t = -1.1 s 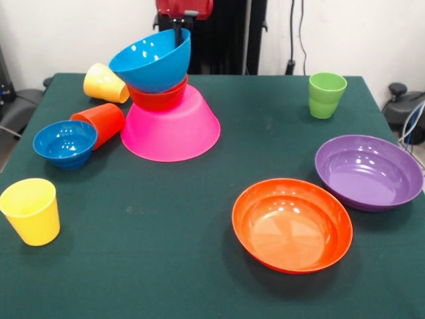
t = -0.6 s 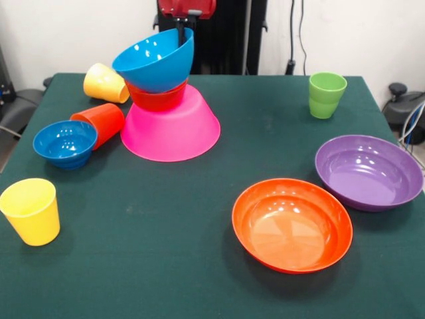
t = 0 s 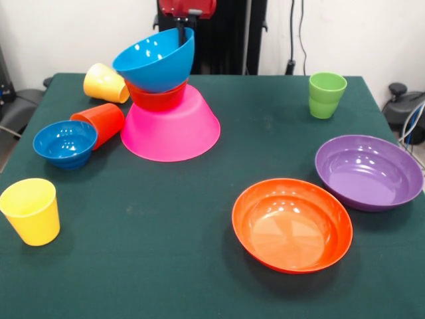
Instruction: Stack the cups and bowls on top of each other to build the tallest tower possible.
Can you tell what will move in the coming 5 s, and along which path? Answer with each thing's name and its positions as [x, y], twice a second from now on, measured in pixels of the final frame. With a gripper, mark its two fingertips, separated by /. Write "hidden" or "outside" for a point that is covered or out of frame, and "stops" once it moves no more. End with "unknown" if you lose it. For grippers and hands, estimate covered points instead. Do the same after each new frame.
red gripper with black fingers: [182, 47]/[189, 45] [182, 48]/[192, 46] [178, 53]/[198, 52] [180, 50]/[200, 50] [181, 39]/[199, 39] outside outside outside outside outside outside

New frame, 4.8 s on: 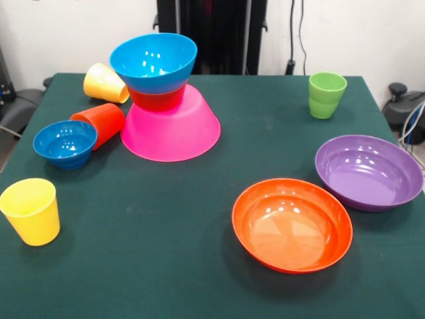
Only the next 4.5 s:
red gripper with black fingers: outside [31, 14]/[75, 9] [45, 26]/[87, 20] [91, 47]/[131, 41] [158, 83]/[192, 75] [197, 109]/[228, 101] [207, 113]/[239, 107] [211, 110]/[243, 104] [213, 108]/[241, 103] [226, 111]/[245, 107]

